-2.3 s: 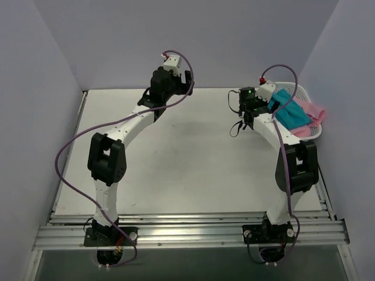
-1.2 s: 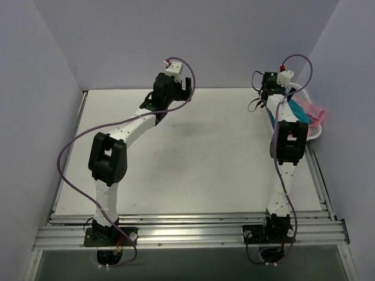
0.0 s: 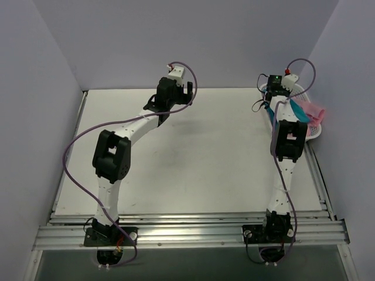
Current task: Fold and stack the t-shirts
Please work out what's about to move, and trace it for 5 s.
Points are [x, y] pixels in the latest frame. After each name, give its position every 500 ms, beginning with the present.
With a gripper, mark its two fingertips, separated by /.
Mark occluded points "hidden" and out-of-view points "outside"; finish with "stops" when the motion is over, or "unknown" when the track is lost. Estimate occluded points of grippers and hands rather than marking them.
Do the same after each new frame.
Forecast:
teal t-shirt: [288, 113] [260, 103] [210, 113] [199, 133] [202, 143] stops
left gripper: [190, 82]/[180, 81] [186, 82]/[176, 81] [176, 89]/[165, 86] [176, 108]/[162, 97] [179, 116]/[163, 104] [192, 109]/[176, 95] [209, 109]/[195, 93] [209, 124]/[201, 107] [204, 128]/[198, 111] [203, 125]/[198, 114] [200, 118]/[198, 116]
right gripper: [276, 97]/[281, 98] [248, 74]/[251, 75] [201, 76]/[204, 76] [202, 93]/[214, 94] [201, 105]/[228, 106] [206, 111]/[233, 113] [230, 111]/[262, 124] [248, 108]/[284, 128] [247, 111]/[284, 130] stops

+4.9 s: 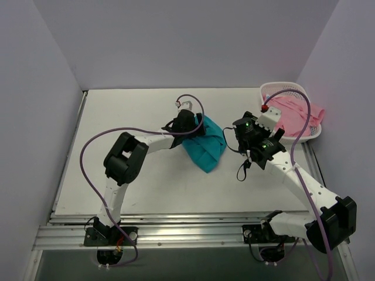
teal t-shirt: [203, 142] [192, 130] [181, 119] [170, 109] [154, 108] [145, 114] [153, 126] stops
left gripper: [202, 122]/[200, 120] [191, 101]/[189, 99] [180, 80]/[178, 79] [166, 63]/[164, 61] [147, 54]/[145, 52] [148, 53]/[146, 50] [155, 69]/[154, 67] stops
right gripper: [247, 112]/[284, 131] [241, 114]/[277, 132] [236, 116]/[271, 133] [229, 119]/[263, 135] [215, 121]/[248, 135] [196, 125]/[229, 135] [172, 138]/[203, 141] [168, 148]/[197, 149] [165, 146]/[190, 146] [163, 143]/[181, 142] [167, 143]/[171, 142]

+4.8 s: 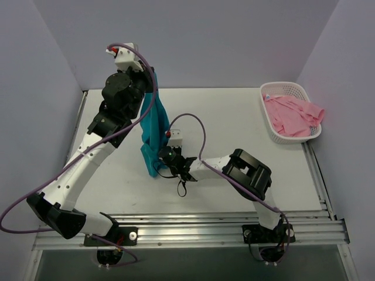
teal t-shirt: [154, 127] [155, 127] [167, 133] [193, 143] [198, 155] [187, 156] [209, 149] [173, 172] [178, 159] [179, 143] [178, 140]
left gripper: [154, 71]/[152, 68] [154, 71]/[152, 68] [148, 79]/[147, 77] [136, 96]/[134, 94] [114, 109]/[112, 106] [110, 112]/[108, 109] [89, 127]/[87, 124] [112, 110]/[110, 108] [127, 114]/[125, 112] [128, 100]/[122, 95] [127, 102]/[112, 88]
right gripper: [166, 145]/[172, 144] [168, 139]/[171, 139] [190, 132]/[192, 132] [229, 126]/[232, 127] [264, 115]/[266, 116] [258, 110]/[261, 110] [285, 103]/[287, 102] [227, 101]/[230, 101] [206, 113]/[209, 113] [207, 91]/[218, 93] [212, 83]/[238, 91]

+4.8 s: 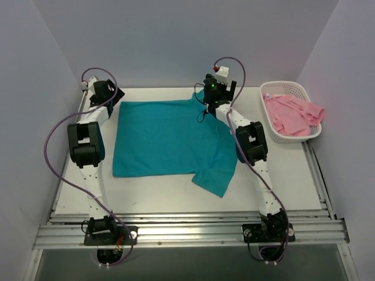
left gripper: [124, 94]/[110, 80] [134, 121]/[118, 105] [141, 141]/[122, 126] [141, 150]/[121, 137] [138, 159]/[117, 146] [139, 163]/[120, 150] stops
right gripper: [209, 75]/[235, 81] [220, 101]/[245, 111] [232, 122]/[259, 138] [238, 135]/[269, 155] [233, 142]/[265, 158] [225, 172]/[244, 164] [208, 183]/[224, 165] [217, 190]/[231, 173] [222, 191]/[235, 173] [216, 190]/[227, 173] [214, 190]/[225, 174]

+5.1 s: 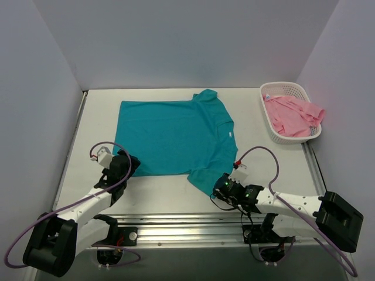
left gripper: [141, 163]/[121, 150] [140, 165]/[121, 153] [135, 165]/[128, 160] [132, 165]/[129, 162] [131, 164]/[129, 163] [132, 164]/[129, 162] [132, 163]/[130, 162] [133, 163]/[130, 161] [133, 162]/[131, 160] [130, 155]/[127, 153] [133, 146]/[131, 144]
right gripper: [213, 190]/[225, 174] [216, 189]/[227, 174] [224, 183]/[231, 176] [228, 180]/[231, 176] [230, 178]/[232, 175] [231, 176]/[233, 174] [232, 174]/[234, 172] [233, 172]/[235, 169] [234, 169]/[236, 167] [232, 164]/[235, 161] [222, 150]/[224, 148]

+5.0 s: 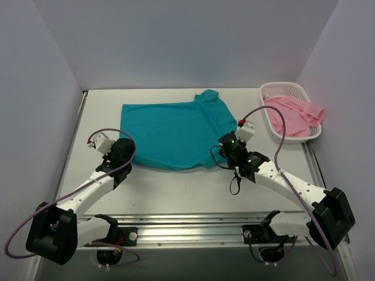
teal t-shirt: [180, 133] [179, 130] [179, 128] [178, 127] [178, 127] [178, 127] [178, 127] [178, 127] [178, 126] [174, 125] [173, 124]
left gripper: [134, 145]/[131, 143] [130, 143]/[127, 141] [127, 141]/[124, 140] [127, 140]/[125, 138] [127, 137]/[123, 135] [128, 128]/[110, 120] [127, 129]/[105, 120] [127, 131]/[105, 121] stops
right gripper: [221, 149]/[223, 146] [215, 138]/[218, 136] [211, 130]/[213, 128] [209, 130]/[211, 128] [208, 126]/[213, 126] [209, 108]/[233, 119] [202, 110]/[229, 125] [201, 119]/[225, 130] [202, 116]/[224, 127] [197, 104]/[218, 116] [190, 97]/[212, 109]

